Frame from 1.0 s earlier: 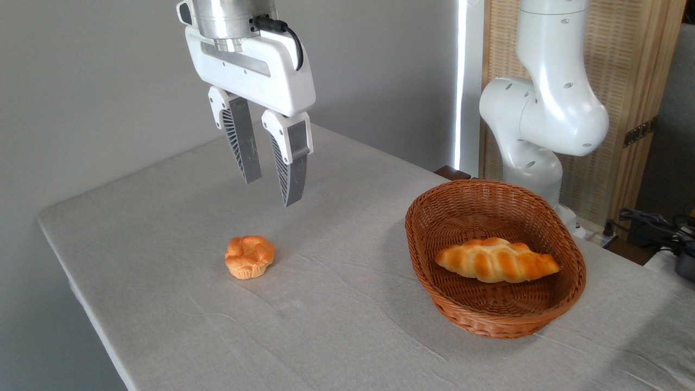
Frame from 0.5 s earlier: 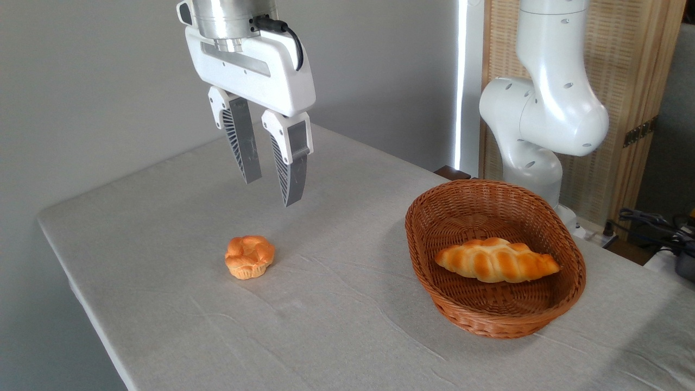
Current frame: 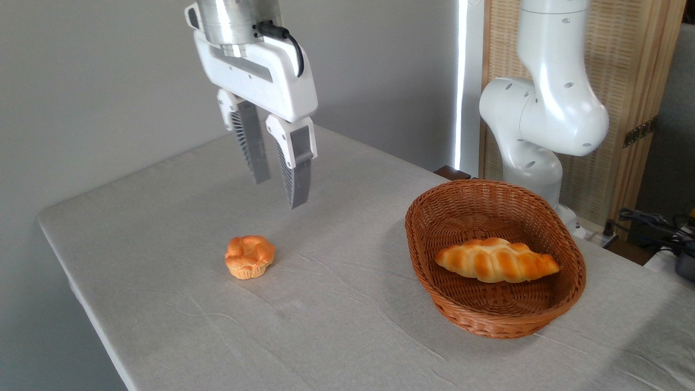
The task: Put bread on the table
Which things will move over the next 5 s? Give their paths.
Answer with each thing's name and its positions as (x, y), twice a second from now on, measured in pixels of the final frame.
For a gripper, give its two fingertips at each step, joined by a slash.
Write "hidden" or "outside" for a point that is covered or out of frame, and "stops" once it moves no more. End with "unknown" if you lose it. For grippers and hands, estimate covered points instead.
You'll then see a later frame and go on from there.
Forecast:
braided bread loaf: (496, 261) (496, 261) (496, 261) (496, 261) (496, 262) (492, 261) (490, 253) (479, 227) (384, 206) (296, 265) (286, 301)
robot gripper: (299, 206)/(263, 182) (403, 219)/(380, 188) (484, 253)/(465, 213) (501, 268)/(483, 230) (504, 275)/(490, 249) (494, 272)/(486, 252) (489, 261)/(484, 243) (478, 231)/(473, 216) (385, 206)/(384, 194) (300, 265)/(301, 252) (286, 291)/(287, 264)

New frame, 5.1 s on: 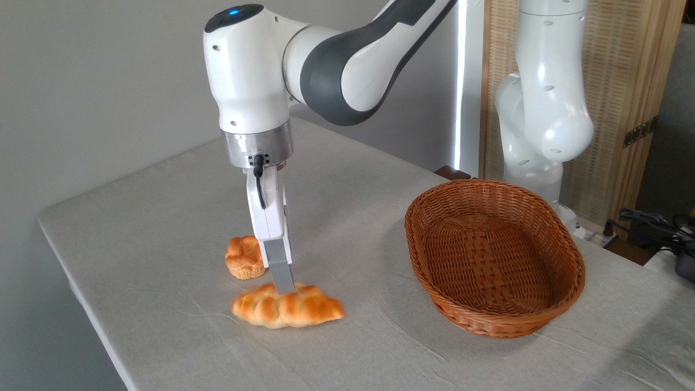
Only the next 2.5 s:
robot gripper: (287, 293)/(287, 263) (288, 255)/(272, 228) (290, 217)/(258, 194) (295, 206)/(260, 182) (302, 201)/(266, 176) (307, 197)/(270, 172)

